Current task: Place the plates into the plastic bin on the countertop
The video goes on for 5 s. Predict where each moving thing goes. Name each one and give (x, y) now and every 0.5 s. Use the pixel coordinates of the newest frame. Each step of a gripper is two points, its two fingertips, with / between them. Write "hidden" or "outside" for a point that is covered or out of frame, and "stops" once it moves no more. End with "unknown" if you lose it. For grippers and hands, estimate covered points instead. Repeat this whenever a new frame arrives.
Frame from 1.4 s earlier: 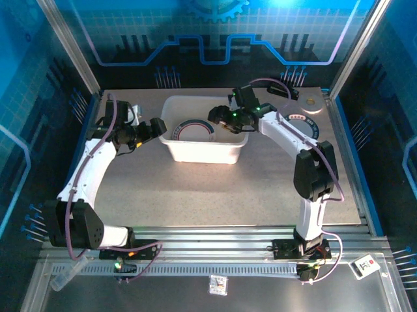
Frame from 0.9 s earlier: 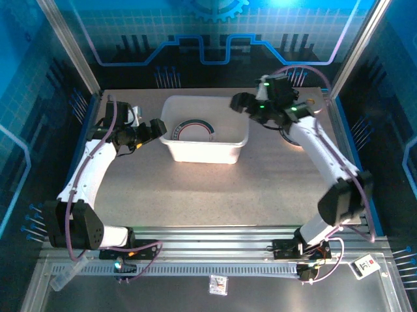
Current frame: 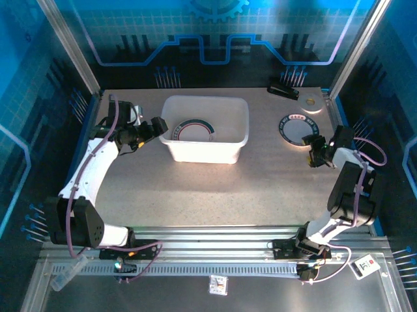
white plate with dark lettered rim: (298, 130) (298, 130) (298, 130) (298, 129) (295, 126) (292, 123) (278, 114) (250, 101) (231, 111) (212, 121) (197, 130)
robot's right gripper: (303, 142)/(306, 156) (301, 138)/(304, 152) (299, 134)/(302, 147) (299, 137)/(302, 147) (299, 142)/(299, 145) (298, 146)/(298, 146) (294, 134)/(294, 134) (255, 107)/(255, 107) (212, 120)/(212, 120) (211, 129)/(211, 129) (211, 134)/(215, 136)

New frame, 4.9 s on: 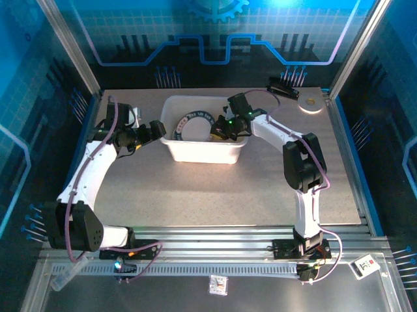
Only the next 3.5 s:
robot's left gripper: (143, 141)/(163, 132) (143, 141)/(163, 132) (143, 141)/(163, 132) (127, 133)/(148, 124) (123, 159)/(145, 153) (133, 148)/(155, 146) stops
robot's right gripper: (211, 134)/(213, 135) (210, 131)/(219, 136) (209, 124)/(222, 131) (231, 94)/(249, 98) (280, 163)/(303, 166) (275, 149)/(298, 149) (272, 145)/(293, 142) (268, 146)/(289, 142)

